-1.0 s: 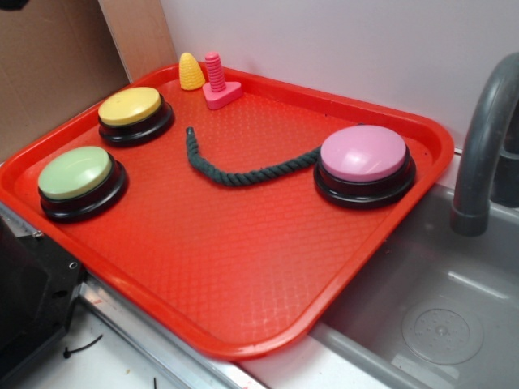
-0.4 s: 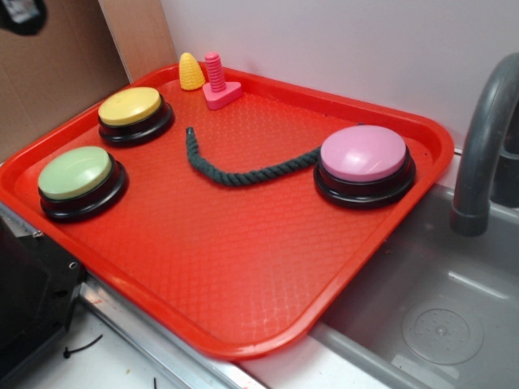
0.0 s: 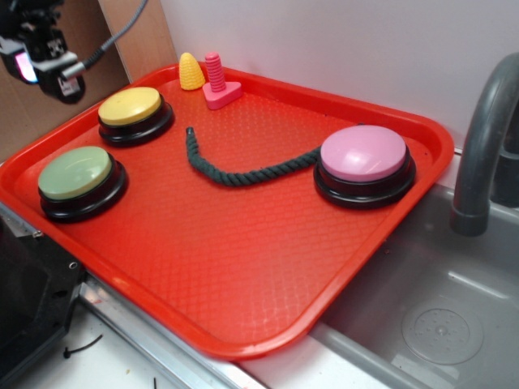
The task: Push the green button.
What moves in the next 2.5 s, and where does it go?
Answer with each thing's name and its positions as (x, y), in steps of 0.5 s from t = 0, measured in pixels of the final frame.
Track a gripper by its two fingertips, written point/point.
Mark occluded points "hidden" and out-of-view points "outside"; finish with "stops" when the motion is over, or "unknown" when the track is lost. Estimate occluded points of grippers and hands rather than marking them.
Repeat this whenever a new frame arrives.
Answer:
robot's right gripper: (49, 82)/(81, 98) (83, 124)/(110, 144) (74, 151)/(97, 176) (73, 148)/(95, 175) (61, 120)/(84, 147) (62, 105)/(86, 132)

